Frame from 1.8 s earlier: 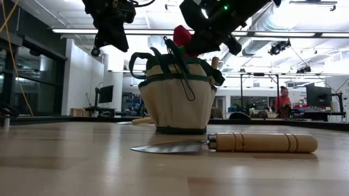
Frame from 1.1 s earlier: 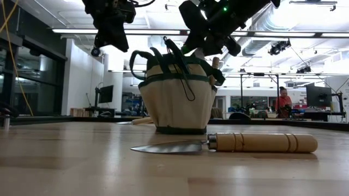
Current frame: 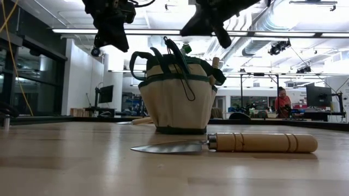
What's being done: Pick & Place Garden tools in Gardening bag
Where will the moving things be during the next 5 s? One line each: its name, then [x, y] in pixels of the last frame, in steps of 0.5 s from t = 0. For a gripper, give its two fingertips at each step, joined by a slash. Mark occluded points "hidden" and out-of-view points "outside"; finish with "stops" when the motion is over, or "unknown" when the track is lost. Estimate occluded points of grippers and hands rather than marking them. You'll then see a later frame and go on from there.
robot's right gripper: [181, 32]/[181, 33] [181, 42]/[181, 42] [180, 56]/[180, 56] [186, 58]/[186, 58] [194, 62]/[194, 63] [188, 60]/[188, 60] [186, 42]/[186, 42] [189, 51]/[194, 55] [187, 60]/[191, 63] [189, 63]/[189, 63] [179, 53]/[179, 53]

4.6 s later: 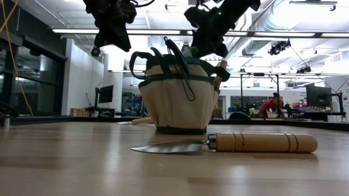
robot's left gripper: [128, 50]/[129, 48] [128, 50]/[129, 48] [128, 50]/[129, 48] [128, 51]/[129, 48] [127, 51]/[128, 48] [128, 50]/[129, 48] [129, 51]/[130, 49] [128, 64]/[132, 62] [144, 91]/[144, 92] [150, 104]/[146, 105] [155, 108]/[151, 110]
robot's right gripper: [187, 61]/[187, 61] [183, 57]/[183, 58] [190, 61]/[190, 61] [185, 76]/[185, 76] [184, 63]/[186, 65] [181, 50]/[187, 61] [183, 38]/[187, 57] [205, 27]/[206, 43] [220, 33]/[225, 45] [223, 37]/[231, 49] [222, 38]/[232, 50]

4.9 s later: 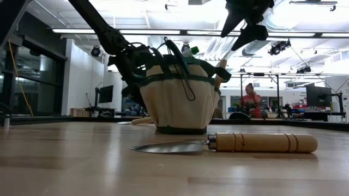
wooden-handled trowel: [139, 121] [139, 121] [139, 121] [138, 121] [137, 119] [135, 105] [125, 79] [119, 63] [122, 54] [124, 46] [126, 37]
robot's left gripper: [155, 106]/[152, 108] [156, 115]/[153, 118] [157, 116]/[155, 118] [156, 119]/[154, 121] [156, 121]/[155, 122] [160, 102]/[160, 102] [153, 68]/[153, 66] [142, 44]/[142, 41] [145, 37]/[145, 34] [147, 21]/[147, 17] [147, 14]/[146, 10]
robot's right gripper: [222, 38]/[232, 50] [222, 38]/[232, 50] [221, 38]/[232, 50] [221, 38]/[232, 50] [221, 38]/[232, 50] [221, 38]/[232, 50] [226, 41]/[236, 52] [226, 36]/[232, 47] [248, 26]/[248, 43] [276, 16]/[271, 37] [290, 6]/[281, 34]

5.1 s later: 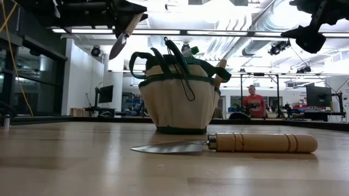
wooden-handled trowel: [126, 35] [126, 39] [118, 48] [113, 38] [115, 41] [127, 49] [153, 46] [155, 47] [156, 58] [151, 66] [145, 74]
robot's left gripper: [147, 13]/[146, 9] [148, 14]/[146, 10] [136, 21]/[134, 17] [124, 10]/[121, 6] [126, 7]/[124, 3] [140, 15]/[140, 11] [163, 12]/[163, 8] [164, 13]/[165, 10] [167, 24]/[168, 21] [168, 26]/[169, 20] [168, 30]/[169, 17]

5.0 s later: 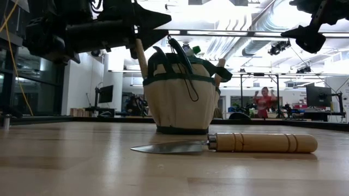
robot's left gripper: [168, 30]/[169, 17] [160, 12]/[161, 1] [132, 14]/[132, 13] [127, 37]/[127, 37] [131, 40]/[131, 39] [141, 39]/[141, 39] [150, 31]/[150, 31] [146, 29]/[146, 29] [134, 45]/[134, 45] [139, 49]/[139, 49] [141, 19]/[141, 19]

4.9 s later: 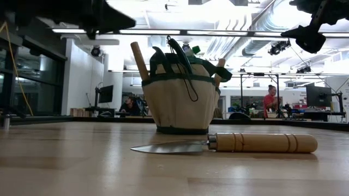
robot's left gripper: [135, 24]/[135, 24] [162, 13]/[162, 13] [206, 29]/[205, 19] [231, 68]/[236, 49] [266, 95]/[293, 79] [269, 127]/[301, 132] [275, 129]/[299, 137] [281, 146]/[304, 158] [276, 153]/[290, 162] [283, 156]/[290, 160] [282, 134]/[286, 135]
robot's right gripper: [289, 7]/[281, 34] [289, 7]/[281, 34] [289, 7]/[281, 34] [288, 7]/[280, 35] [285, 11]/[278, 38] stops

